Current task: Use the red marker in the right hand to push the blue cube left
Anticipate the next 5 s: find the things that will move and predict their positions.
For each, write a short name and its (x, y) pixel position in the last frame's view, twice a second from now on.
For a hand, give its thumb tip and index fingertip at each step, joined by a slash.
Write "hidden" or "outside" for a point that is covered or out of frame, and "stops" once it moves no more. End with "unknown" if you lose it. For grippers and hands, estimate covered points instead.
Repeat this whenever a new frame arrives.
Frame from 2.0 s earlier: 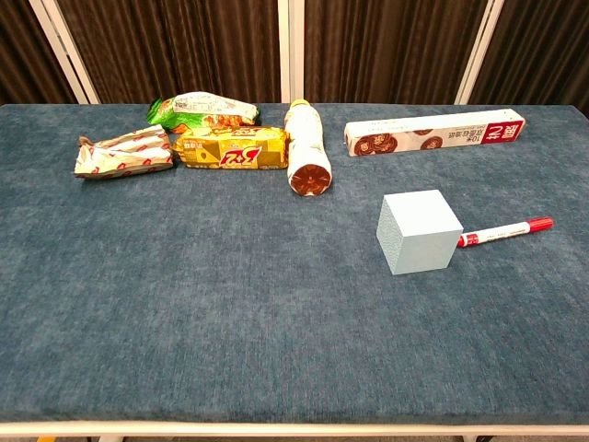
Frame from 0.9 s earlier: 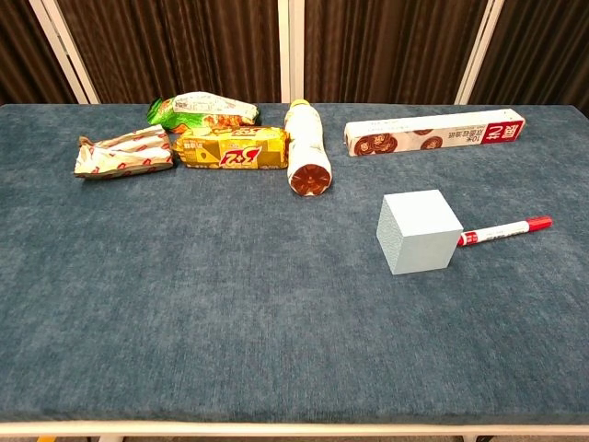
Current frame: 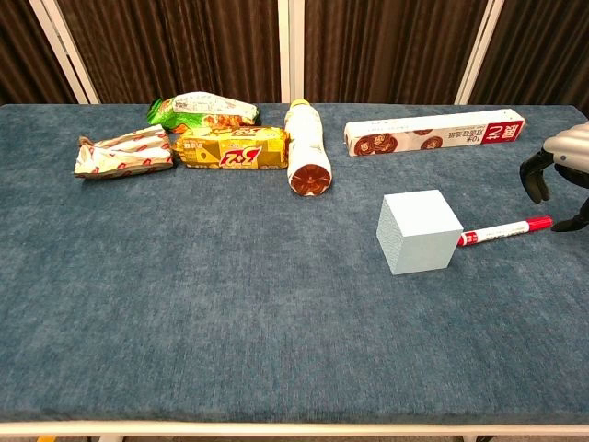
light blue cube: (419, 231) (419, 231) (419, 231) (419, 231) (419, 231) (419, 231) (419, 231) (419, 231) (387, 233) (380, 237) (370, 238)
red and white marker: (503, 231) (503, 231) (503, 231) (502, 230) (501, 229) (502, 226) (521, 215) (514, 222) (467, 218) (479, 219) (449, 227)
right robot hand: (553, 228)/(537, 201) (528, 228)/(516, 207) (529, 234)/(516, 213) (520, 234)/(512, 219) (517, 233)/(513, 220) (518, 231)/(520, 218) (538, 223)/(539, 209) (531, 230)/(533, 215) (480, 226)/(482, 211) (497, 227)/(498, 212) (467, 234)/(467, 218)

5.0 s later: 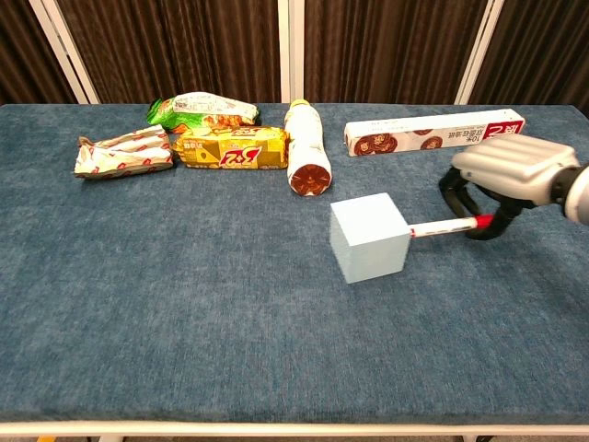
light blue cube: (370, 238) (334, 242) (314, 245) (289, 252) (285, 252) (285, 252) (282, 253) (260, 258) (217, 266) (200, 270) (200, 270)
red and white marker: (449, 227) (425, 227) (411, 229) (374, 235) (380, 226) (388, 223) (377, 228) (349, 233) (319, 231) (415, 203) (539, 193)
right robot hand: (467, 234)/(467, 218) (448, 233)/(447, 218) (435, 235)/(434, 219) (399, 241)/(398, 225) (408, 233)/(404, 216) (416, 230)/(411, 213) (404, 234)/(399, 217) (375, 238)/(370, 221) (348, 236)/(342, 218) (443, 209)/(440, 192) (560, 204)/(560, 186)

